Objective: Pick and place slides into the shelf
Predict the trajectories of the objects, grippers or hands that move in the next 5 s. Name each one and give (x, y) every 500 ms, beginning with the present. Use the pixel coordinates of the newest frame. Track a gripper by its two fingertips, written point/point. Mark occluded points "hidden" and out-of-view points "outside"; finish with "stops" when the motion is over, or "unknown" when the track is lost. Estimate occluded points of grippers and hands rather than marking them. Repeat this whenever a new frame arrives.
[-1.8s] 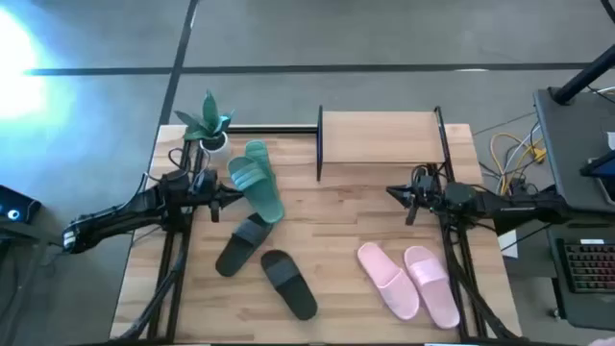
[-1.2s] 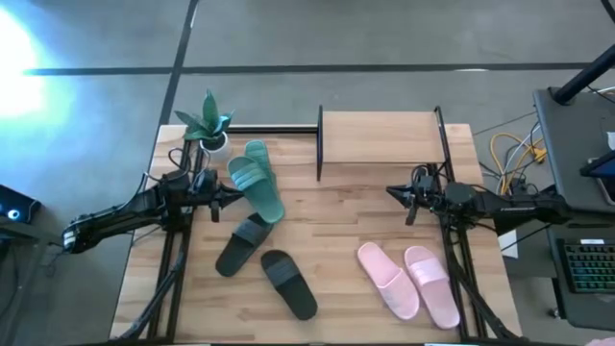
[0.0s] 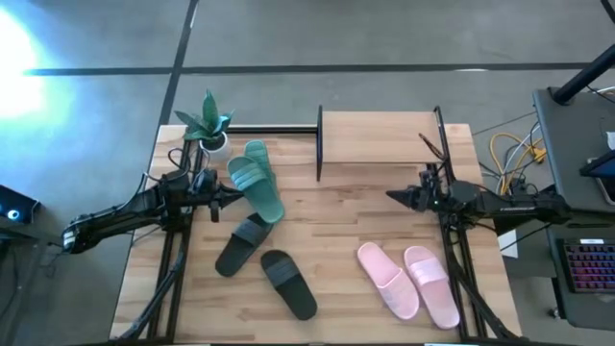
pink slide sandal: (388, 281) (388, 281) (388, 281) (388, 281) (389, 281) (391, 284) (382, 291) (363, 237) (364, 225) (369, 219) (376, 219)
robot's right gripper: (386, 193)/(386, 193) (388, 198)/(387, 198) (401, 249)/(402, 246) (404, 277)/(401, 265) (400, 288)/(395, 276) (400, 295)/(397, 286) (377, 295)/(377, 295) (360, 231)/(360, 231) (363, 206)/(363, 206) (372, 208)/(378, 210) (380, 234)/(384, 220)

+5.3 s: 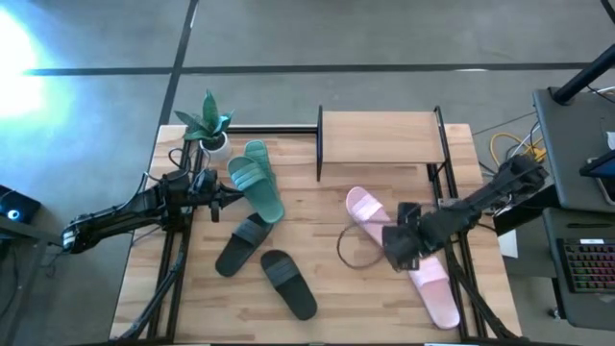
pink slide sandal: (431, 286) (431, 286) (429, 282) (430, 258) (423, 227) (420, 217) (418, 207) stops
robot's right gripper: (399, 245)/(399, 231) (425, 281)/(424, 266) (430, 270)/(432, 257) (438, 246)/(438, 245) (431, 213)/(431, 213) (426, 206)/(427, 206) (420, 193)/(420, 193) (419, 198)/(419, 193) (425, 203)/(427, 192) (389, 246)/(392, 238) (348, 229)/(352, 223)

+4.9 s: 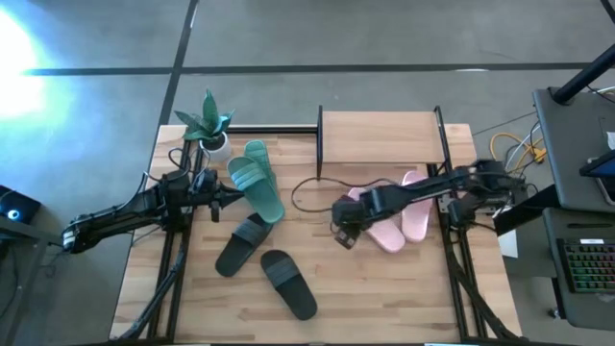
pink slide sandal: (376, 219) (388, 211) (397, 211) (395, 211) (395, 211) (395, 211) (394, 211) (394, 210) (394, 210) (392, 203) (391, 190)
pink slide sandal: (415, 206) (415, 206) (421, 206) (421, 206) (421, 206) (419, 197) (418, 188) (417, 183) stops
robot's right gripper: (347, 231)/(352, 225) (368, 210)/(371, 205) (373, 206)/(377, 201) (397, 241)/(401, 238) (425, 253)/(428, 252) (425, 244)/(425, 244) (418, 223)/(418, 223) (414, 244)/(414, 244) (409, 254)/(409, 254) (398, 234)/(398, 234) (404, 242)/(404, 242)

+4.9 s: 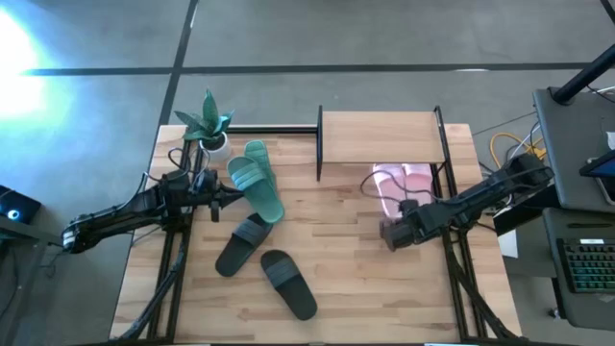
robot's left gripper: (244, 195)/(244, 195) (244, 195)/(244, 195) (244, 195)/(244, 195) (244, 195)/(244, 195) (244, 195)/(244, 195) (244, 195)/(244, 195) (244, 195)/(244, 195) (244, 195)/(244, 195) (244, 192)/(244, 193) (228, 166)/(227, 167) (239, 178)/(239, 178)
robot's right gripper: (401, 231)/(401, 231) (379, 243)/(379, 243) (370, 213)/(370, 213) (378, 203)/(378, 203) (380, 224)/(380, 224) (397, 221)/(397, 221) (381, 249)/(381, 249) (336, 238)/(338, 235) (340, 233)/(347, 226) stops

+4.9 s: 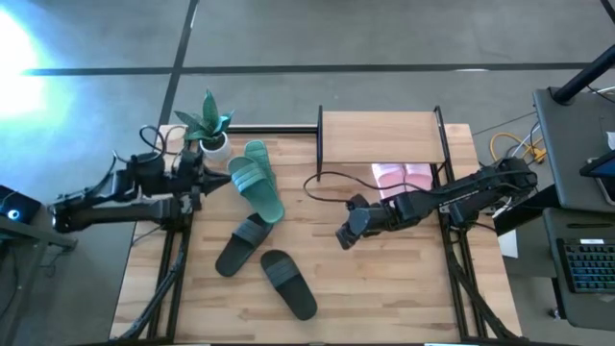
black slide sandal: (245, 244) (245, 244) (245, 244) (245, 244) (246, 255) (247, 265) (293, 246) (320, 226) (332, 217) stops
black slide sandal: (289, 284) (289, 284) (289, 284) (289, 284) (292, 287) (294, 290) (299, 300) stops
robot's left gripper: (236, 178)/(236, 179) (272, 223)/(272, 224) (247, 254)/(247, 255) (246, 243)/(248, 251) (248, 231)/(251, 240) (256, 251)/(256, 252) (295, 227)/(295, 227) (328, 198)/(328, 198) (329, 191)/(333, 200) (326, 192)/(331, 204) (299, 244)/(302, 258)
robot's right gripper: (339, 233)/(346, 228) (354, 233)/(360, 226) (359, 224)/(364, 216) (361, 226)/(366, 218) (361, 227)/(367, 219) (365, 228)/(371, 221) (367, 207)/(374, 202) (393, 184)/(400, 180) (391, 189)/(399, 185) (392, 192)/(399, 187) (392, 196)/(400, 191)

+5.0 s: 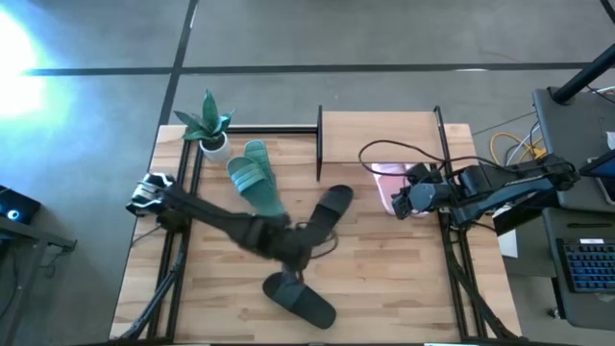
black slide sandal: (299, 300) (299, 300) (299, 300) (299, 300) (300, 299) (319, 284) (357, 257) (373, 232) (354, 224) stops
robot's left gripper: (299, 244)/(302, 258) (261, 287)/(265, 302) (261, 306)/(264, 321) (267, 294)/(272, 306) (270, 293)/(275, 305) (276, 290)/(282, 302) (278, 290)/(285, 302) (286, 278)/(293, 290) (295, 256)/(301, 267) (308, 235)/(314, 245) (310, 234)/(314, 244)
robot's right gripper: (392, 196)/(400, 191) (364, 256)/(365, 246) (321, 287)/(321, 275) (306, 298)/(306, 286) (304, 295)/(302, 284) (302, 281)/(302, 278) (363, 241)/(363, 240) (384, 220)/(384, 220) (366, 209)/(366, 209) (364, 208)/(364, 208) (360, 214)/(367, 206)

